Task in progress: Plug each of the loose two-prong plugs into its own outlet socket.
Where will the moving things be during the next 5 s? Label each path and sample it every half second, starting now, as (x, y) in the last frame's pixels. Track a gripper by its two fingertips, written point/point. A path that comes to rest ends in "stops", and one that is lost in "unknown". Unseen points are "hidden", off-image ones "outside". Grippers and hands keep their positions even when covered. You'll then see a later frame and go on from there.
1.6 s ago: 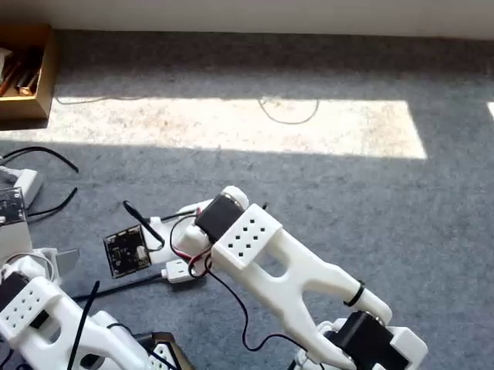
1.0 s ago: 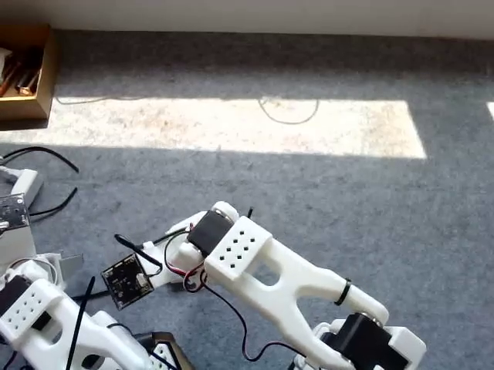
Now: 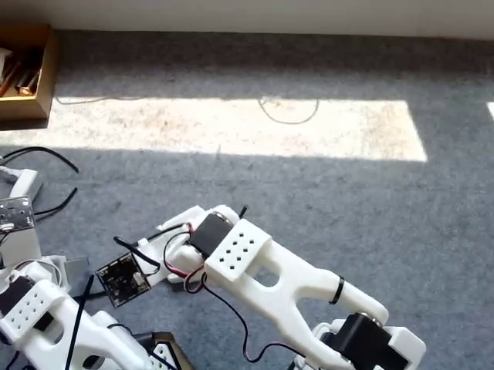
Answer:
white two-prong plug with black cord: hidden hidden hidden hidden (192, 261) hidden hidden (207, 226) hidden (197, 229) (207, 245)
left gripper: (88, 258)/(45, 264) (88, 259)/(45, 264) (89, 259)/(45, 264) (90, 260)/(46, 265) (99, 252)/(51, 255) (141, 210)/(65, 202) (187, 194)/(99, 180) (199, 209)/(124, 193) (147, 205)/(80, 206) (102, 203)/(39, 220) (97, 210)/(36, 229)
right gripper: (191, 270)/(186, 253) (192, 272)/(185, 256) (192, 275)/(183, 259) (194, 271)/(187, 256) (201, 251)/(200, 238) (225, 174)/(240, 163) (225, 222)/(240, 208) (215, 237)/(228, 222) (212, 238)/(226, 224) (199, 234)/(216, 227) (199, 244)/(218, 244)

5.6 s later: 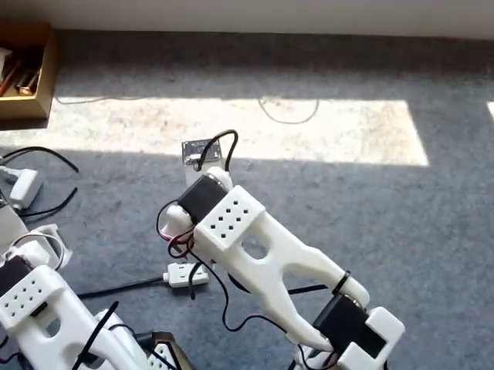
white two-prong plug with black cord: (202, 259) (195, 264) (196, 265) (196, 267) (198, 267) (197, 267) (197, 267) (197, 267) (199, 267) (201, 267) (195, 269)
left gripper: (85, 224)/(25, 240) (82, 228)/(23, 245) (82, 229)/(23, 245) (81, 229)/(23, 246) (79, 232)/(21, 248) (80, 233)/(22, 249) (81, 234)/(23, 249) (82, 234)/(23, 250) (82, 234)/(23, 250) (107, 219)/(39, 223) (166, 284)/(142, 252)
right gripper: (194, 258)/(213, 257) (187, 264)/(205, 261) (187, 265)/(205, 262) (187, 267)/(206, 264) (188, 267)/(207, 265) (188, 267)/(207, 265) (188, 266)/(207, 266) (186, 262)/(208, 261) (174, 240)/(215, 235) (282, 131)/(352, 138) (345, 208)/(417, 204)

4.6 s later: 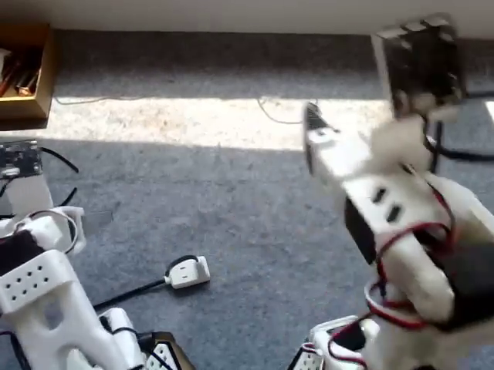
white outlet socket with black cord: (188, 272) (188, 272) (190, 273) (174, 255) hidden (2, 194) (2, 195) (2, 195) hidden (2, 195) (2, 195)
white two-prong plug with black cord: (201, 267) (194, 270) (193, 267) hidden hidden (7, 178) stops
left gripper: (113, 215)/(42, 216) (180, 301)/(167, 261) (198, 290)/(191, 261) (186, 270)/(176, 244) outside (10, 187)/(0, 198) (17, 186)/(0, 200) (14, 159)/(0, 177) (110, 194)/(46, 191) (159, 229)/(95, 223) (168, 242)/(109, 235)
right gripper: (310, 105)/(386, 116) (354, 234)/(425, 227) (343, 241)/(400, 245) (341, 243)/(398, 246) (333, 245)/(389, 245) (333, 245)/(389, 245) (333, 245)/(389, 245) (333, 245)/(389, 245) (334, 244)/(390, 244) (342, 226)/(399, 228) (338, 230)/(395, 230)

